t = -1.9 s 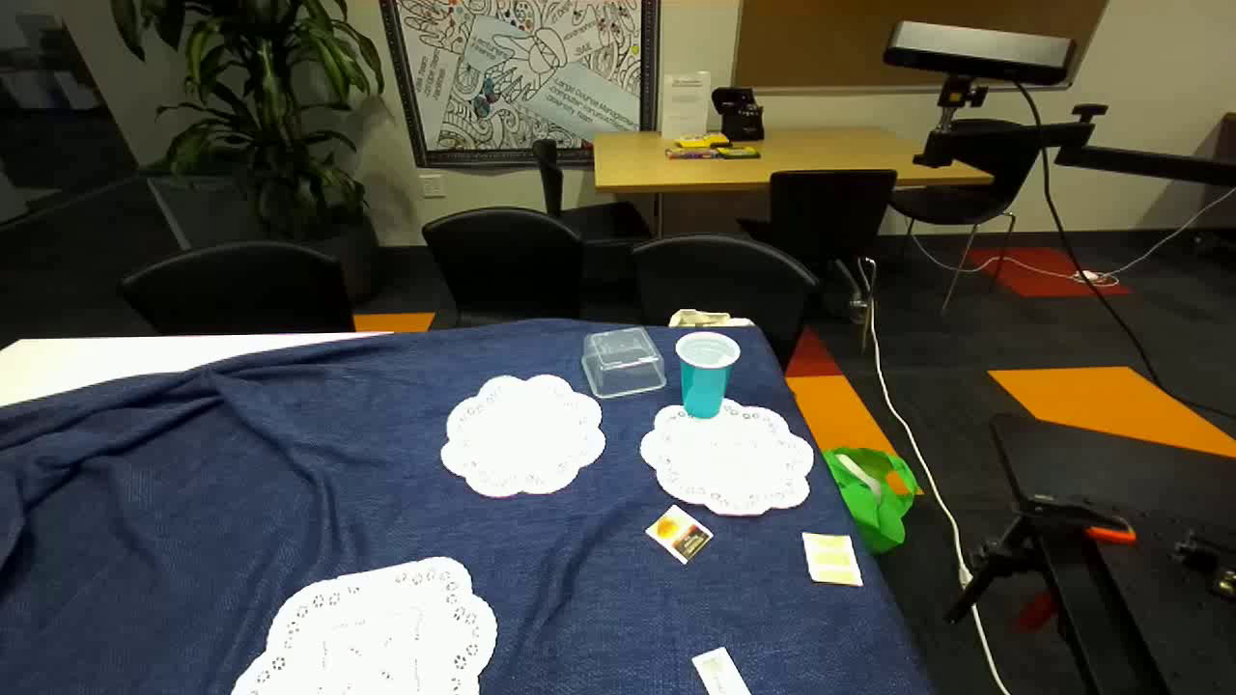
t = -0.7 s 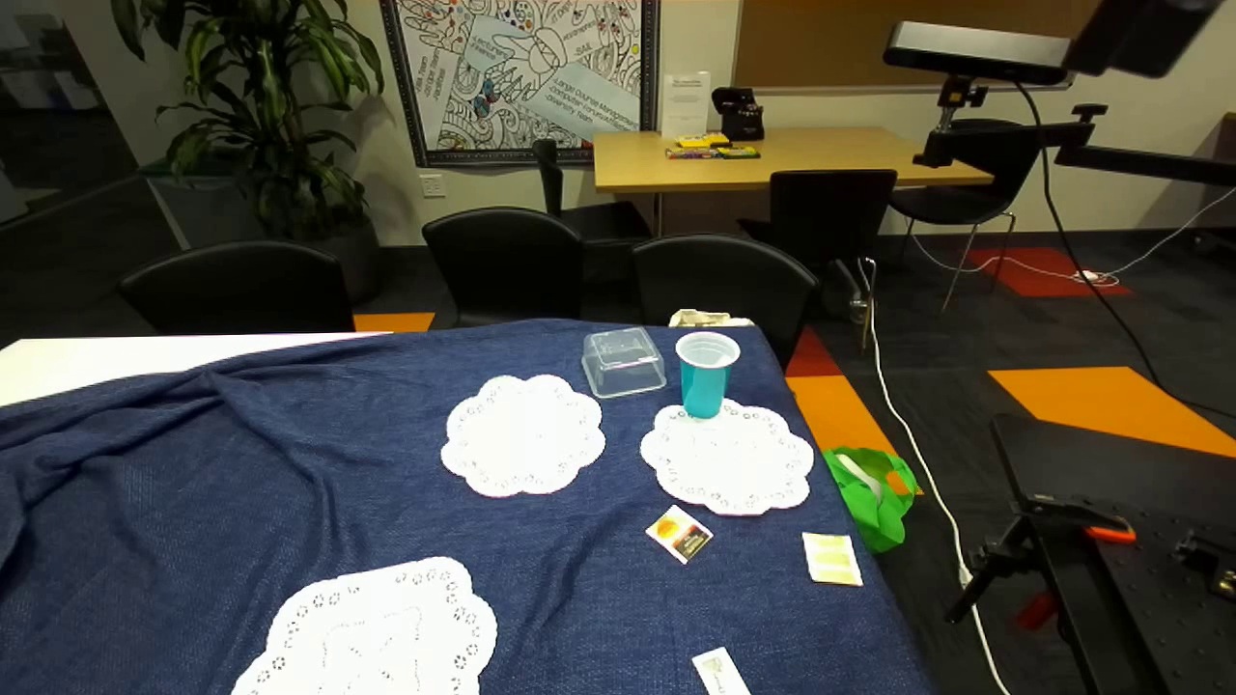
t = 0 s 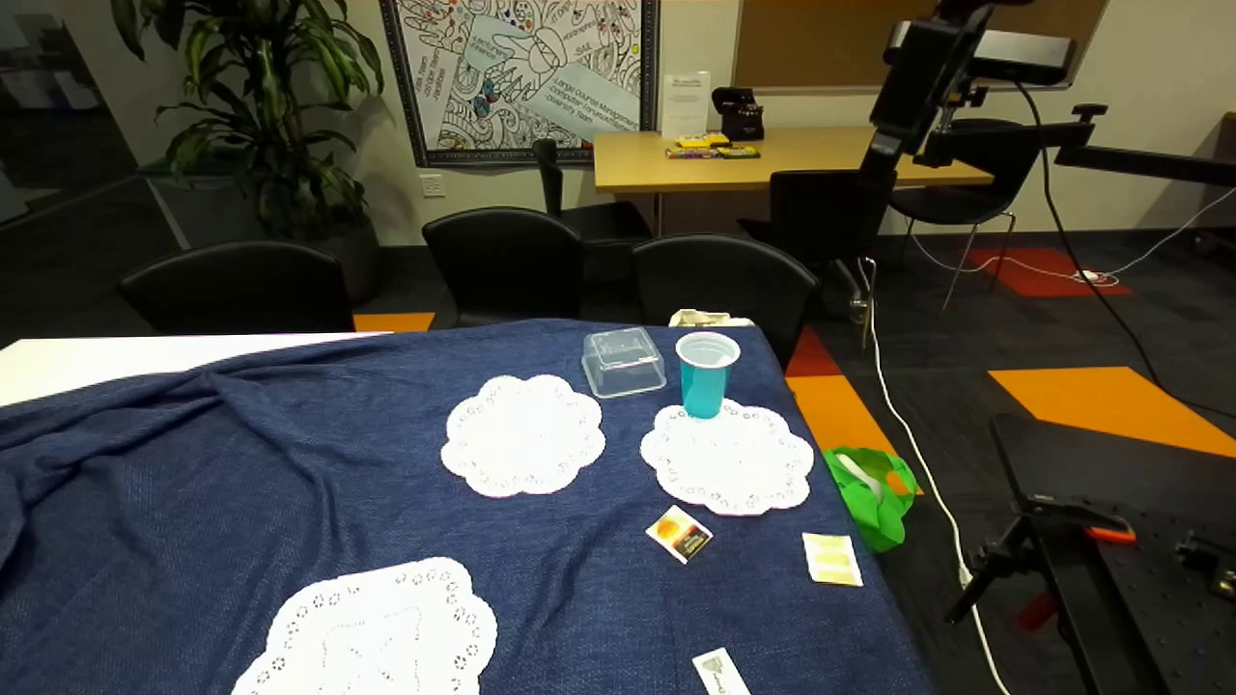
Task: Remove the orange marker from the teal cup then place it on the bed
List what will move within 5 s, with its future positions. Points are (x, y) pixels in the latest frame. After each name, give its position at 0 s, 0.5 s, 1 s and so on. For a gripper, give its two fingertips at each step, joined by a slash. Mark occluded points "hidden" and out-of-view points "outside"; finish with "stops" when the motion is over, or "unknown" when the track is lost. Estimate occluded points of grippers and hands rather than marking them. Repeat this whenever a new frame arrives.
gripper: (897, 150)/(869, 179) (848, 218)/(818, 255) (840, 265)/(813, 305) (840, 271)/(813, 311) (799, 264)/(764, 301) (761, 280)/(724, 315) (741, 299)/(703, 332) (746, 316)/(708, 344) (747, 316)/(713, 344) (743, 319)/(710, 346) (733, 327)/(711, 349)

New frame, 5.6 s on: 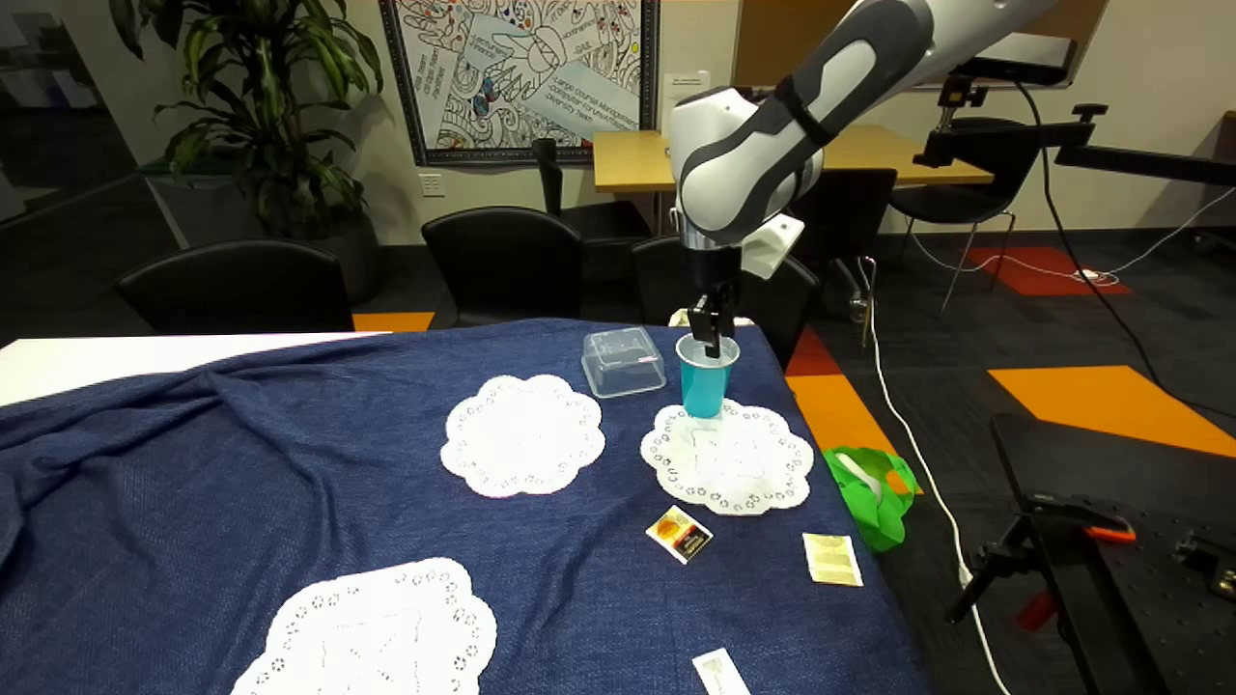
orange-red marker: hidden hidden hidden hidden hidden hidden (711, 344) (721, 325) (736, 286) (725, 248) (694, 240)
gripper: (727, 335)/(714, 354) (717, 341)/(706, 357) (711, 349)/(701, 364) (714, 360)/(706, 374) (722, 362)/(716, 372) (728, 357)/(723, 364) (728, 336)/(723, 342) (738, 308)/(733, 314) (755, 268)/(750, 274) (752, 227)/(747, 234) (718, 219)/(713, 226)

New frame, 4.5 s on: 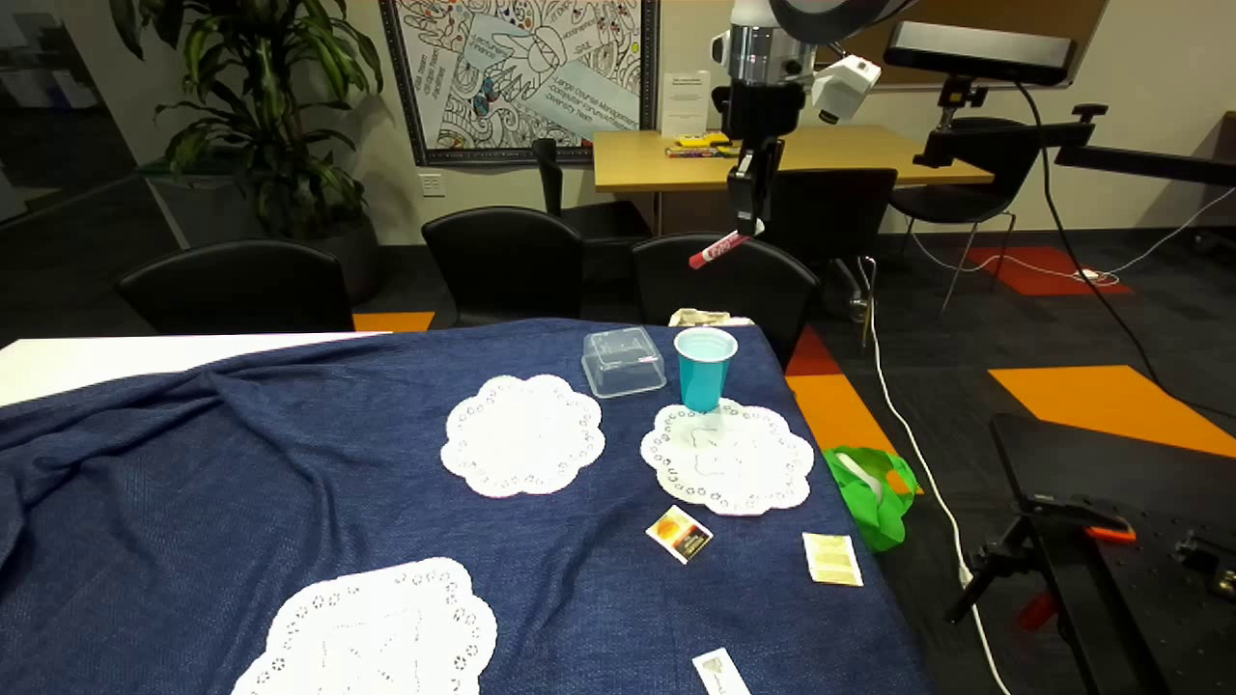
orange-red marker: (724, 245) (692, 240) (656, 256) (616, 287) (588, 310) (574, 330) (569, 368) (564, 407) (564, 435) (567, 453) (574, 467)
gripper: (750, 225)/(745, 232) (716, 220)/(711, 227) (686, 232)/(682, 240) (641, 259)/(637, 269) (630, 297)/(627, 308) (601, 309)/(599, 320) (573, 348)/(575, 360) (598, 383)/(604, 393) (601, 405)/(608, 415) (599, 421)/(608, 430) (576, 397)/(605, 428)

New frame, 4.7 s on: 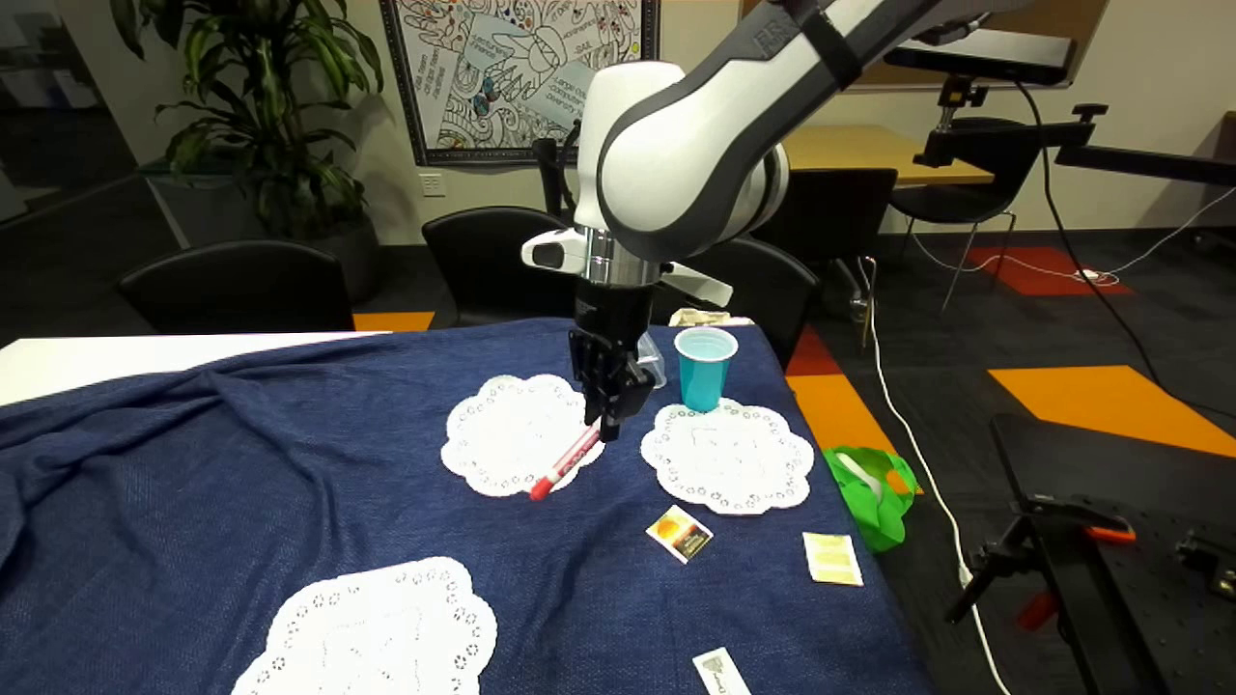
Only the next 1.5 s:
orange-red marker: (568, 459) (576, 471) (585, 483) (591, 490)
gripper: (592, 422)/(607, 437) (568, 373)/(603, 410) (566, 308)/(604, 350) (588, 276)/(626, 318)

